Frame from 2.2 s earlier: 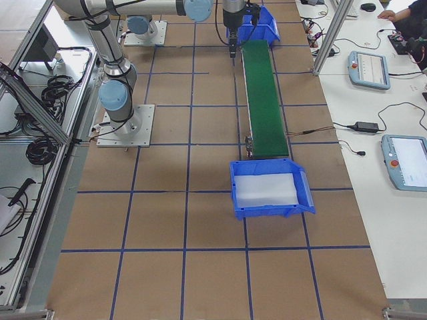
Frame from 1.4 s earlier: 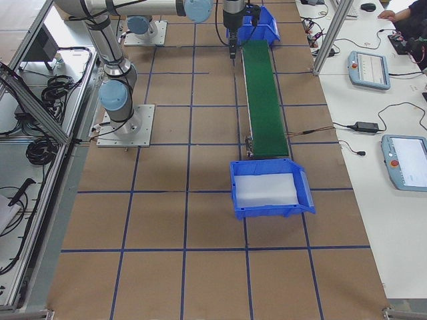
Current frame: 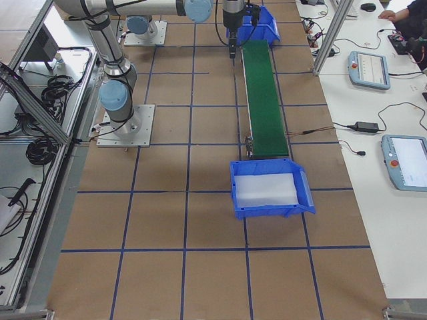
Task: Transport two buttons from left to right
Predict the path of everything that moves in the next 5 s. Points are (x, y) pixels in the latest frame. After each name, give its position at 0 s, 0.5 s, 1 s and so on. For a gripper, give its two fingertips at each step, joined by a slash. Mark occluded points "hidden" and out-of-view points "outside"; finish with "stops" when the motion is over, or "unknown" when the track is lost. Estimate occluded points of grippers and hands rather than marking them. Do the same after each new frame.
robot's left gripper: outside outside outside/(241, 3) (244, 8)/(245, 16) (239, 18)/(241, 25) (237, 21)/(239, 28) (239, 24)/(239, 27) (239, 23)/(240, 27) (240, 23)/(240, 27) (240, 17)/(240, 20) outside/(238, 3)

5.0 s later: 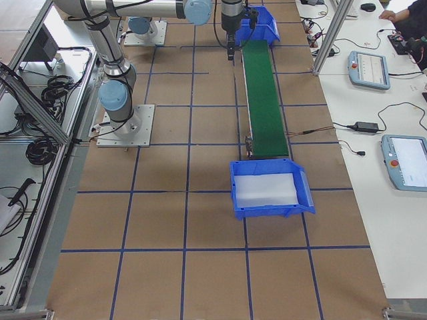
red push button: hidden hidden hidden (255, 40) (256, 44) (256, 44) (256, 45) (256, 46) (257, 47) stops
robot's left gripper: outside/(238, 3) (248, 12)/(249, 15) (253, 26)/(254, 29) (254, 34)/(256, 36) (254, 37)/(256, 40) (253, 28)/(258, 34) (253, 16)/(259, 21) (254, 10)/(257, 17) (253, 13)/(255, 20) (251, 19)/(252, 25) (253, 21)/(255, 26)

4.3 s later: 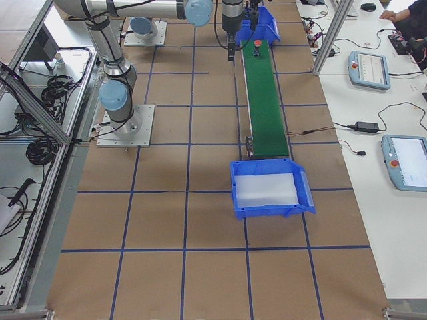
red push button: (257, 48) (257, 49) (257, 51) (258, 52) (258, 54) (258, 55) (258, 57) (258, 59) (259, 61) stops
yellow push button: hidden hidden hidden hidden hidden hidden hidden (260, 36) (259, 41) (258, 44) (257, 45)
robot's left gripper: (251, 16)/(253, 24) (253, 20)/(254, 26) (253, 22)/(254, 27) (254, 21)/(254, 24) (252, 12)/(253, 14) (254, 12)/(256, 15) (257, 21)/(258, 24) (260, 31)/(262, 33) (259, 36)/(261, 39) stops

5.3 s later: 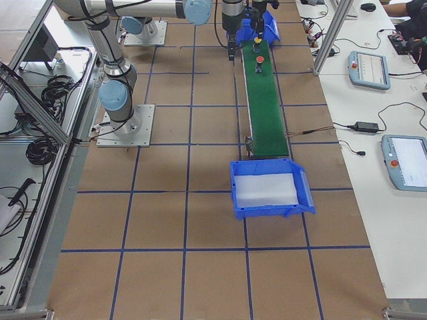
red push button: (260, 65) (260, 66) (260, 68) (260, 70) (261, 72) (261, 73) (261, 75) (261, 77) (262, 79) (262, 81) (262, 83)
yellow push button: (257, 45) (257, 47) (258, 48) (258, 50) (258, 51) (258, 53) (258, 54) (259, 56) (259, 57) stops
robot's left gripper: (258, 33)/(260, 37) (258, 22)/(261, 27) (246, 5)/(250, 12) outside outside outside outside outside outside stops
robot's right gripper: (232, 46)/(232, 60) (231, 46)/(231, 60) (231, 46)/(231, 60) (231, 46)/(231, 60) (231, 46)/(231, 60) (231, 46)/(231, 60) (231, 47)/(231, 61) (231, 48)/(231, 61) (232, 53)/(232, 66) (237, 65)/(237, 77) (243, 73)/(246, 86)

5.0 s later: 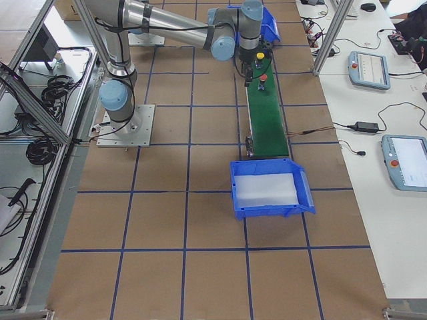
robot's right gripper: (243, 73)/(247, 86) (245, 89)/(258, 100) (253, 112)/(272, 118) (256, 120)/(275, 118) (255, 120)/(274, 118) (256, 111)/(275, 110) (255, 112)/(274, 109) (256, 113)/(274, 111) (256, 114)/(274, 112) (256, 114)/(275, 112) (260, 113)/(279, 112)

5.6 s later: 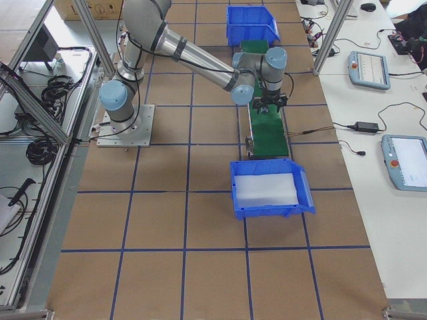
red push button: (265, 106) (265, 108) (266, 110) (267, 112) (270, 113) (274, 128) (278, 154) (272, 179) (270, 192) stops
yellow push button: hidden hidden hidden hidden (264, 89) hidden hidden hidden (266, 96) (266, 98) (266, 100)
robot's right gripper: (259, 113)/(278, 111) (259, 113)/(278, 111) (259, 113)/(277, 112) (260, 114)/(276, 113) (263, 117)/(271, 117) (274, 125)/(282, 124) (274, 160)/(283, 159) (266, 188)/(275, 187) (267, 197)/(276, 195) (262, 195)/(282, 191) (260, 168)/(283, 164)

